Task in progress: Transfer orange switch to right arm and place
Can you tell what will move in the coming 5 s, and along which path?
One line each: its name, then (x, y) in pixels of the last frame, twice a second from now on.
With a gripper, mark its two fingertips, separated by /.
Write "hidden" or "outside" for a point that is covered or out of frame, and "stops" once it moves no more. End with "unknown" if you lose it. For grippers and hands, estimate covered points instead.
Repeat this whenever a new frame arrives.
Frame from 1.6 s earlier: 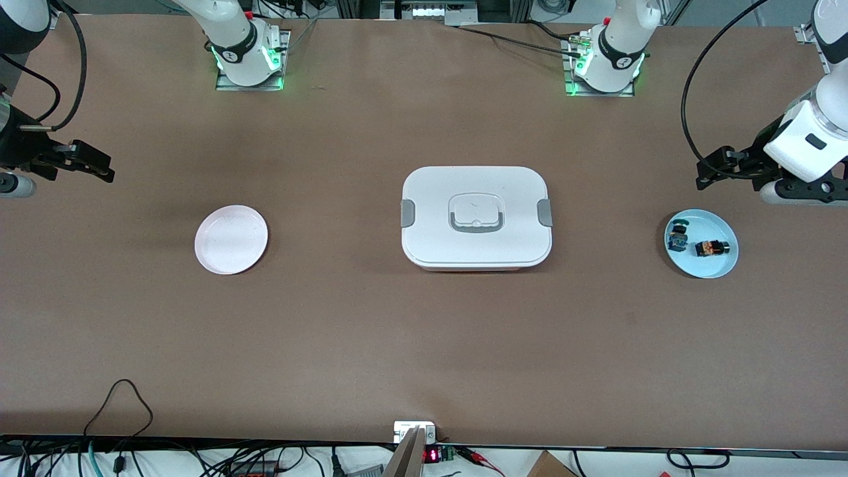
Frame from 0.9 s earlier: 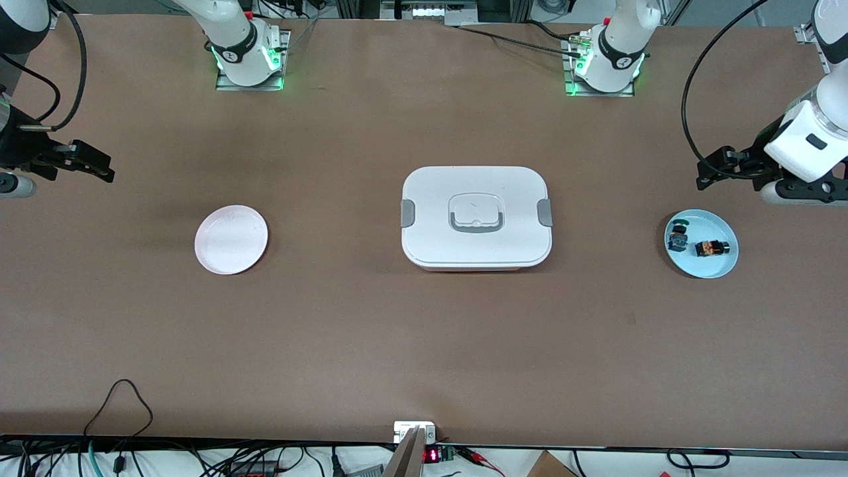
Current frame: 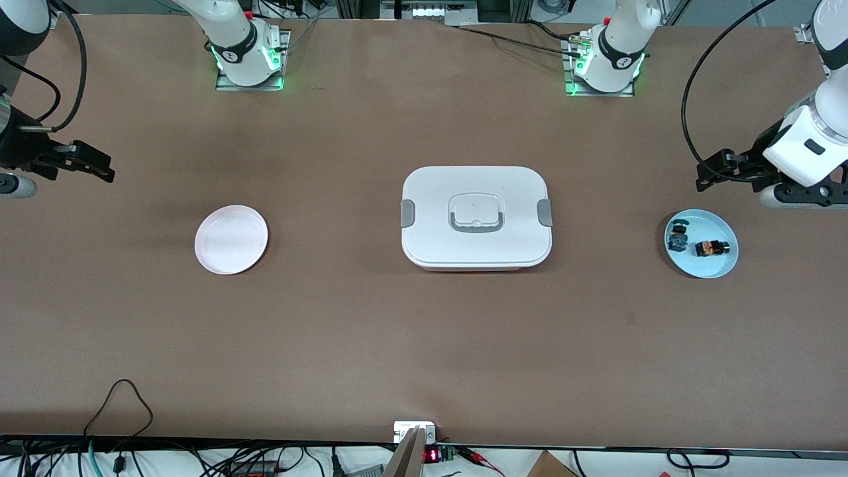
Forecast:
orange and black switch: (713, 248) (713, 248) (713, 248) (713, 248) (713, 248) (713, 248) (711, 247) (710, 246) (717, 246) (729, 243) (681, 232)
robot's left gripper: (699, 187)/(750, 188) (696, 186)/(746, 186) (703, 207)/(749, 205) (703, 253)/(740, 251) (703, 256)/(738, 253) (702, 253)/(735, 251) (698, 249)/(731, 247) (695, 250)/(724, 248) (698, 252)/(724, 252) (719, 243)/(747, 252) (671, 223)/(690, 244)

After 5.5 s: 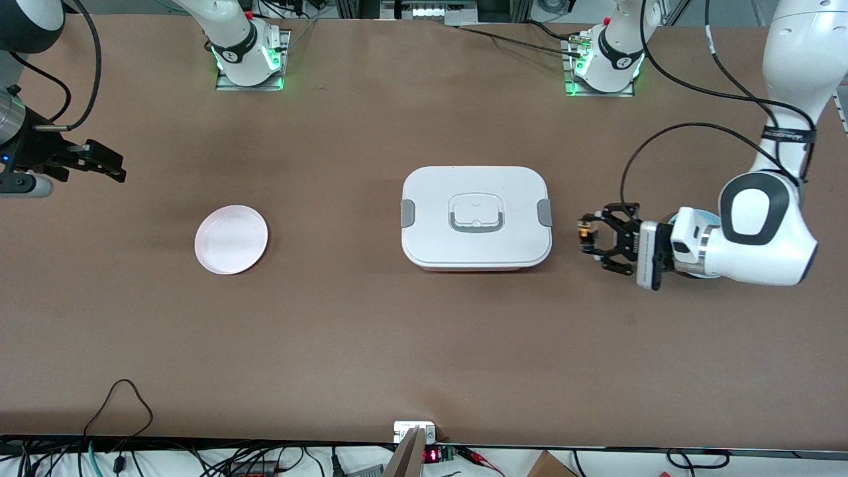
orange and black switch: (587, 236) (508, 217) (436, 210) (406, 200) (402, 198) (399, 196) stops
robot's left gripper: (584, 218)/(584, 248) (508, 200)/(501, 234) (428, 191)/(425, 226) (398, 183)/(397, 218) (394, 181)/(393, 215) (395, 181)/(394, 215) (395, 179)/(393, 212) stops
robot's right gripper: (69, 177)/(121, 178) (79, 178)/(130, 178) (128, 165)/(171, 161) (178, 161)/(211, 152) (225, 159)/(247, 148) (265, 172)/(270, 159) (285, 179)/(278, 166) (328, 192)/(323, 179) (356, 198)/(347, 187) (391, 203)/(380, 192) (398, 198)/(383, 187)

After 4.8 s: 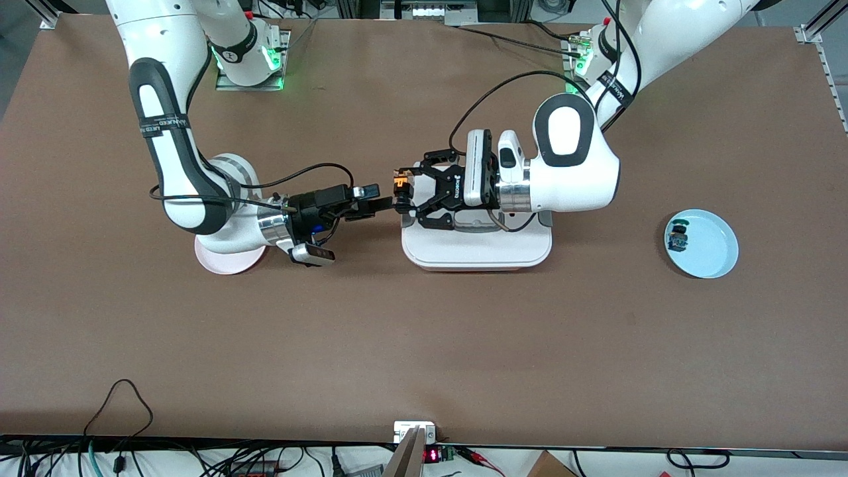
orange and black switch: (401, 191) (401, 191) (401, 191) (401, 190) (401, 189) (403, 189) (404, 189) (403, 190) (385, 198) (353, 209) (312, 213)
robot's left gripper: (399, 175)/(396, 208) (399, 175)/(396, 208) (399, 175)/(396, 208) (399, 175)/(396, 208) (399, 174)/(395, 208) (399, 174)/(395, 208) (402, 162)/(396, 207) (418, 166)/(411, 213) (435, 175)/(431, 224) (448, 177)/(447, 226) (489, 191)/(500, 236)
robot's right gripper: (394, 201)/(381, 189) (407, 193)/(392, 182) (408, 194)/(396, 184) (410, 194)/(401, 185) (410, 193)/(404, 187) (410, 193)/(404, 186) (413, 191)/(407, 183) (413, 192)/(406, 184) (398, 202)/(392, 195) (359, 214)/(355, 205) (317, 219)/(318, 209)

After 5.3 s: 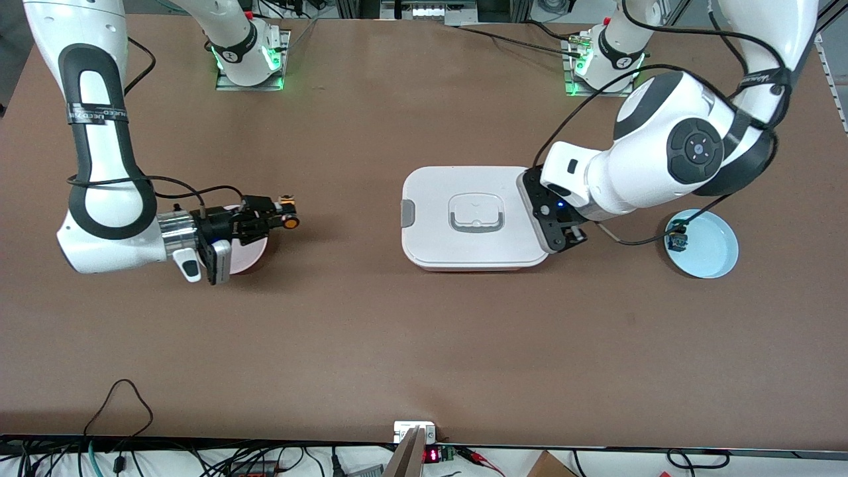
orange and black switch: (288, 213) (224, 229) hidden hidden hidden hidden hidden (231, 235) stops
robot's left gripper: (525, 193)/(543, 237) (579, 221)/(606, 262) (636, 255)/(681, 283) (640, 264)/(690, 266) (654, 257)/(700, 242) (671, 243)/(713, 222) (679, 231)/(718, 208) (678, 229)/(717, 206) (685, 208)/(726, 190) stops
robot's right gripper: (287, 219)/(291, 208) (222, 236)/(229, 222) (197, 253)/(204, 238) (215, 250)/(220, 236) (225, 246)/(230, 232) (225, 247)/(232, 227) (210, 249)/(223, 215) (175, 240)/(202, 205) (167, 212)/(209, 199) (112, 199)/(160, 194) (29, 194)/(80, 197)

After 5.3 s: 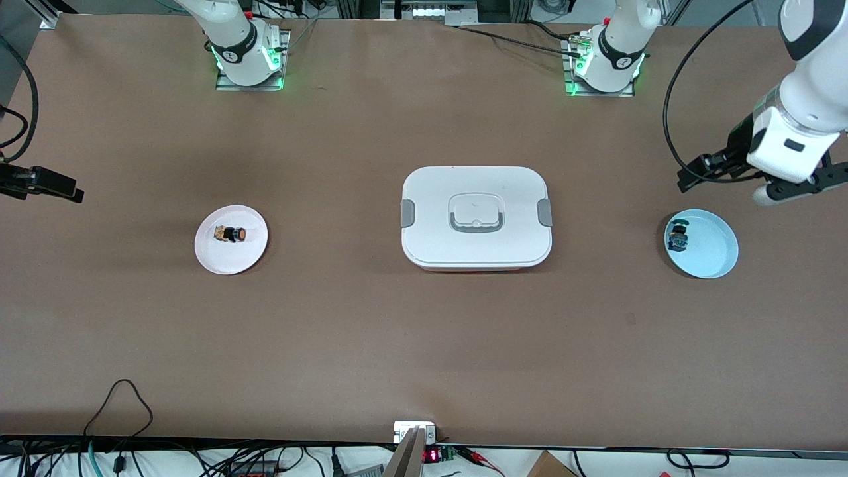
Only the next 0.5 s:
robot's right gripper: (30, 194)/(80, 198) (55, 194)/(103, 199)

